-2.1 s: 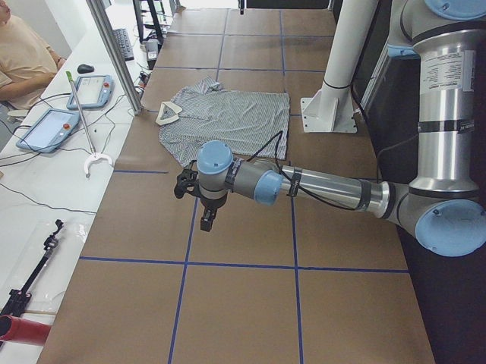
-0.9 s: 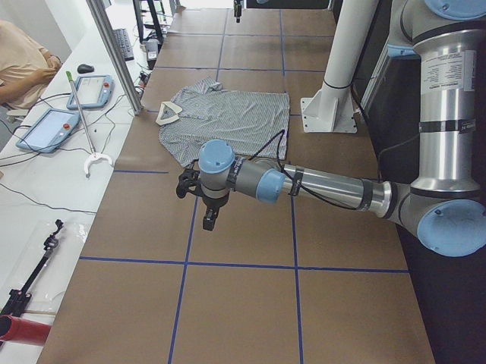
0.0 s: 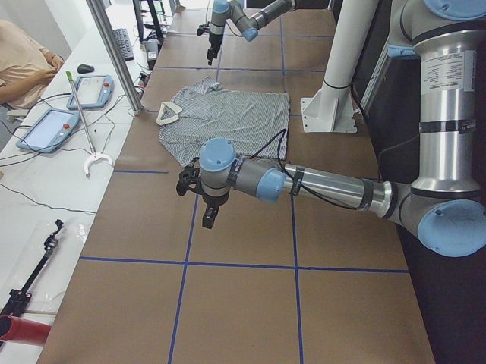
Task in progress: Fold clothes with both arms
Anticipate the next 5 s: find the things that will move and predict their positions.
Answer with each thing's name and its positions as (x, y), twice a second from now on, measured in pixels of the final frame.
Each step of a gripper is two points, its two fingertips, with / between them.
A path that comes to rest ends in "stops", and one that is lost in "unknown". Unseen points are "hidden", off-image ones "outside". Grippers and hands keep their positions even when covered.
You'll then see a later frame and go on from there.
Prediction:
robot's left gripper: (210, 224)/(219, 201) (210, 223)/(219, 200) (210, 223)/(219, 200) (210, 223)/(219, 200) (210, 224)/(219, 200) (210, 224)/(219, 200) (210, 224)/(219, 200) (211, 217)/(220, 193) (199, 186)/(209, 165) (188, 164)/(193, 146) (179, 165)/(182, 151)
robot's right gripper: (210, 67)/(215, 61) (206, 75)/(211, 70) (206, 78)/(211, 73) (207, 80)/(211, 76) (209, 79)/(209, 79) (203, 81)/(203, 81) (191, 91)/(192, 91) (189, 96)/(189, 95) (185, 94)/(193, 88) (199, 79)/(207, 75) (210, 70)/(218, 67)

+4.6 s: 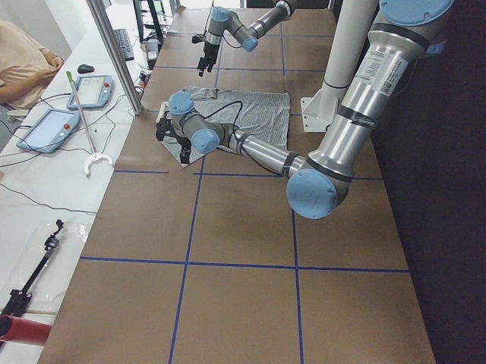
robot's left gripper: (187, 163)/(191, 146) (178, 165)/(182, 152) (182, 167)/(185, 158) (184, 168)/(187, 160) (185, 168)/(186, 163) (184, 160)/(184, 160) (184, 140)/(184, 140) (192, 130)/(192, 130) (191, 131)/(191, 130) (193, 130)/(194, 124) (206, 128)/(208, 117)
robot's right gripper: (202, 76)/(210, 73) (211, 70)/(218, 67) (211, 70)/(218, 67) (211, 70)/(218, 67) (211, 71)/(218, 67) (211, 71)/(218, 68) (211, 72)/(219, 68) (211, 72)/(219, 68) (212, 72)/(219, 69) (213, 73)/(220, 69) (244, 81)/(252, 76)

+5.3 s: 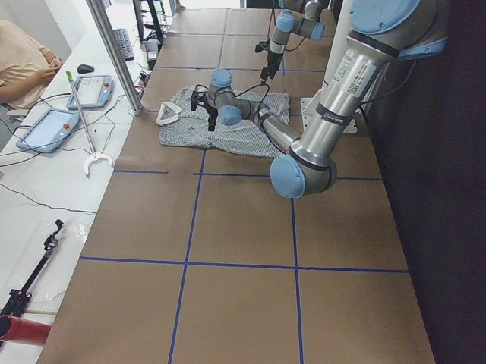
robot's left gripper: (211, 131)/(212, 119) (213, 133)/(215, 121) (213, 133)/(215, 120) (214, 135)/(215, 122) (214, 137)/(215, 124) (215, 140)/(216, 127) (215, 140)/(216, 127) (215, 139)/(217, 126) (238, 142)/(238, 127) (272, 153)/(270, 138) (281, 159)/(278, 146)
robot's right gripper: (264, 86)/(272, 80) (282, 93)/(290, 89) (286, 97)/(294, 92) (285, 97)/(291, 94) (283, 96)/(289, 93) (283, 97)/(288, 94) (284, 97)/(288, 95) (286, 95)/(286, 95) stops

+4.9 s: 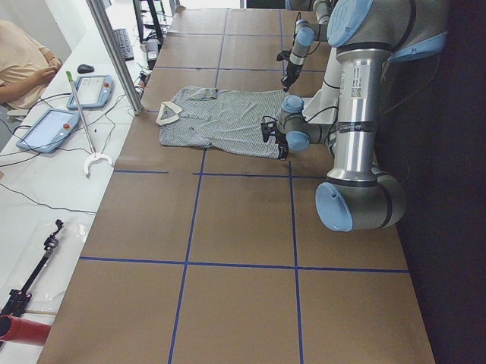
striped polo shirt: (226, 121) (226, 121) (226, 121) (226, 120) (226, 120) (227, 119) (226, 118) (226, 118) (222, 117) (212, 117) (210, 117)
robot's left gripper: (280, 158)/(277, 144) (281, 162)/(279, 150) (282, 163)/(280, 153) (283, 162)/(281, 154) (282, 158)/(282, 158) (292, 148)/(292, 148) (302, 138)/(302, 138) (299, 131)/(299, 131) (260, 125)/(260, 125) (217, 135)/(217, 134) (195, 142)/(195, 141)
robot's right gripper: (286, 92)/(286, 92) (286, 92)/(286, 92) (286, 92)/(286, 92) (286, 92)/(286, 92) (286, 92)/(286, 92) (286, 88)/(286, 88) (287, 81)/(287, 81) (282, 77)/(282, 77) (249, 74)/(249, 74) (218, 74)/(218, 74) (198, 79)/(198, 79)

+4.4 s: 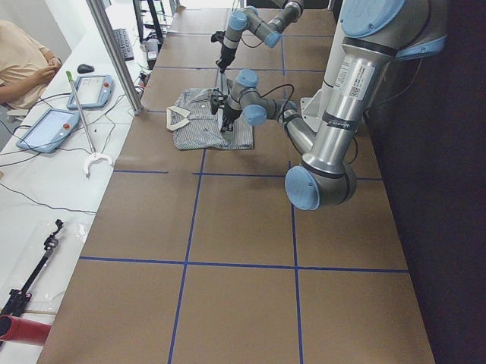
robot's left gripper: (222, 132)/(222, 132) (197, 141)/(196, 141) (190, 143)/(190, 143) (187, 144)/(187, 144) (184, 144)/(184, 144) (184, 143)/(184, 143) (184, 140)/(184, 140) (188, 129)/(188, 129) (190, 130)/(190, 130) (187, 138)/(187, 138) (185, 143)/(185, 143)
robot's right gripper: (222, 74)/(222, 74) (199, 79)/(200, 79) (196, 81)/(196, 81) (194, 82)/(194, 82) (193, 82)/(193, 82) (191, 84)/(192, 84) (191, 84)/(191, 84) (197, 77)/(198, 77) (199, 76)/(200, 76) (194, 80)/(195, 80) (192, 82)/(192, 82)

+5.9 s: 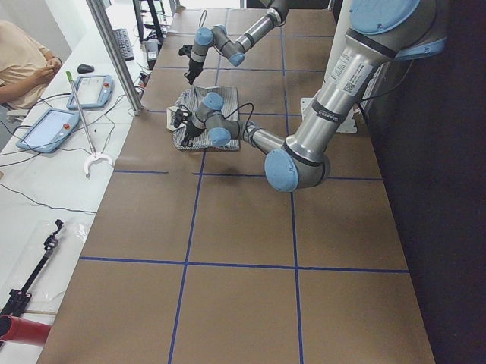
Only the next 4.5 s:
robot's left gripper: (184, 146)/(184, 146) (183, 146)/(183, 146) (183, 147)/(183, 146) (182, 148)/(183, 143) (177, 142)/(179, 135) stops
robot's right gripper: (191, 85)/(191, 85) (191, 85)/(191, 85) (190, 86)/(191, 85) (186, 86)/(193, 83) (183, 75)/(190, 73) (210, 77)/(217, 75) (227, 87)/(235, 84) (230, 90)/(238, 87) (231, 90)/(237, 88) (234, 88)/(234, 88)

